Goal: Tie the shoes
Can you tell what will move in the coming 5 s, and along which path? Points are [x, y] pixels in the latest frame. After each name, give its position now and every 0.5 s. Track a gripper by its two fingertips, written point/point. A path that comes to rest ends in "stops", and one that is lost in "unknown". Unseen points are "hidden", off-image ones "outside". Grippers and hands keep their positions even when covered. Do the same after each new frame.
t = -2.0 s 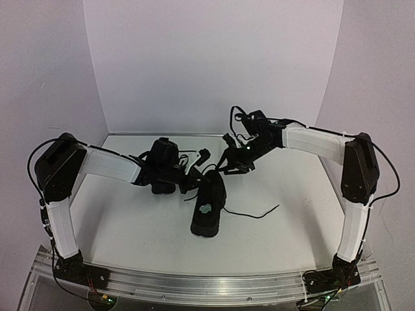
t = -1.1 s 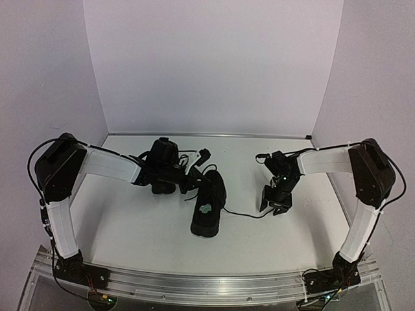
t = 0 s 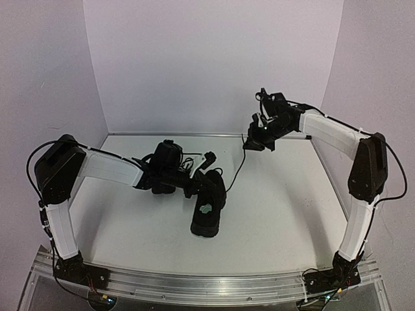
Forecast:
black shoelace: [219, 182] [208, 174] [207, 176] [206, 179] [205, 182] stops
left gripper: [215, 187]/[215, 186] [215, 189]/[215, 187] [215, 189]/[215, 187] [215, 189]/[215, 188] [215, 189]/[215, 188] [204, 193]/[209, 189] [193, 200]/[192, 191] [193, 205]/[192, 197] [190, 206]/[191, 203] [187, 206]/[188, 203] [195, 182]/[193, 173]
right gripper: [244, 148]/[243, 146] [204, 147]/[194, 141] [207, 157]/[200, 152] [210, 167]/[205, 164] [213, 177]/[211, 175] [215, 183]/[215, 181] stops

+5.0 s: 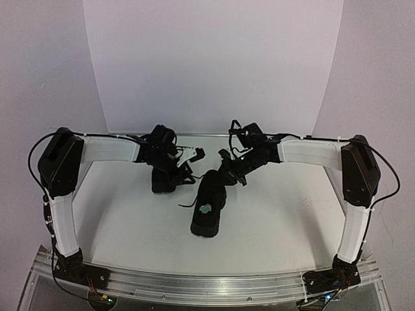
black shoelace: [205, 185] [205, 185] [205, 185] [205, 185] [204, 187] [204, 187] [204, 187] [202, 184] [201, 190] [211, 193] [216, 196]
left gripper: [195, 183]/[193, 172] [195, 179]/[196, 178] [194, 180]/[195, 178] [193, 182]/[195, 180] [188, 191]/[190, 189] [186, 190]/[188, 188] [184, 189]/[186, 188] [174, 175]/[176, 173] [173, 193]/[174, 191] [225, 209]/[227, 207] [249, 210]/[251, 206]

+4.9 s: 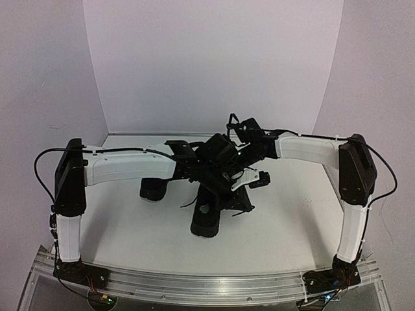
left gripper: [250, 211]/[254, 207] [239, 205]/[237, 194] [197, 179]/[196, 176] [188, 175]/[188, 173] [190, 177]/[190, 175] [189, 177]/[189, 175] [184, 189]/[181, 174] [186, 188]/[182, 173] [187, 187]/[183, 172] [188, 187]/[184, 171] [189, 187]/[186, 170]
right gripper: [214, 176]/[213, 174] [213, 177]/[213, 176] [198, 187]/[193, 181] [198, 189]/[187, 183] [212, 167]/[198, 162] [233, 148]/[212, 143] [214, 170]/[204, 169] [213, 178]/[205, 176] [212, 183]/[205, 181] [209, 184]/[203, 182] [208, 185]/[203, 183]

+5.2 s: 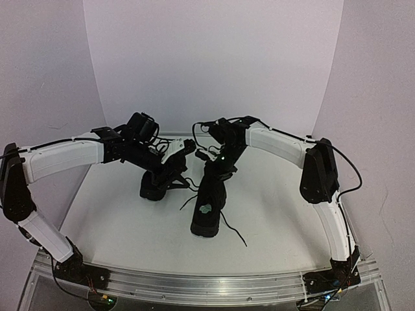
left gripper: [189, 187]/[187, 169] [191, 188]/[189, 171] [192, 189]/[190, 172] [193, 188]/[191, 171] [194, 188]/[192, 171] [194, 188]/[192, 171] [194, 188]/[192, 171] [195, 190]/[193, 174] [196, 191]/[196, 176] [200, 192]/[202, 182] [203, 199]/[206, 192]
right gripper: [208, 185]/[203, 183] [209, 184]/[205, 182] [209, 183]/[206, 181] [209, 185]/[206, 183] [209, 184]/[207, 183] [210, 183]/[207, 181] [209, 184]/[206, 183] [207, 186]/[205, 185] [209, 186]/[207, 185] [213, 185]/[211, 183] [214, 186]/[212, 185]

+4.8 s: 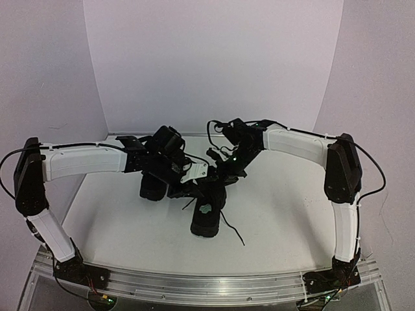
left gripper: [202, 196]/[205, 189] [203, 203]/[207, 196] [205, 207]/[209, 201] [208, 205]/[211, 200] [209, 204]/[211, 202] [208, 206]/[210, 204] [208, 202]/[210, 200] [207, 193]/[208, 191] [205, 187]/[206, 185] [207, 188]/[208, 186] [210, 183]/[210, 181]

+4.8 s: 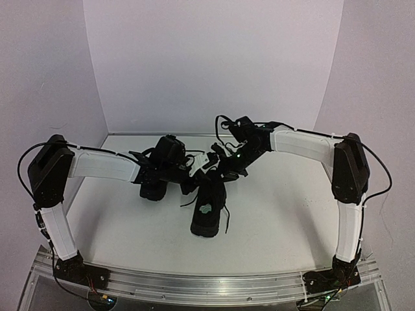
left gripper: [209, 182]/[210, 180] [211, 185]/[211, 183] [211, 185]/[212, 184] [210, 185]/[211, 183] [211, 186]/[211, 185] [211, 188]/[212, 186] stops
right gripper: [216, 180]/[215, 179] [216, 179]/[215, 178] [215, 179]/[214, 178] [216, 183]/[214, 179] [223, 175]/[218, 171] [224, 179]/[219, 174] [223, 187]/[219, 182] [220, 191]/[217, 186] [219, 190]/[217, 185] [218, 188]/[216, 184] [218, 186]/[215, 182]

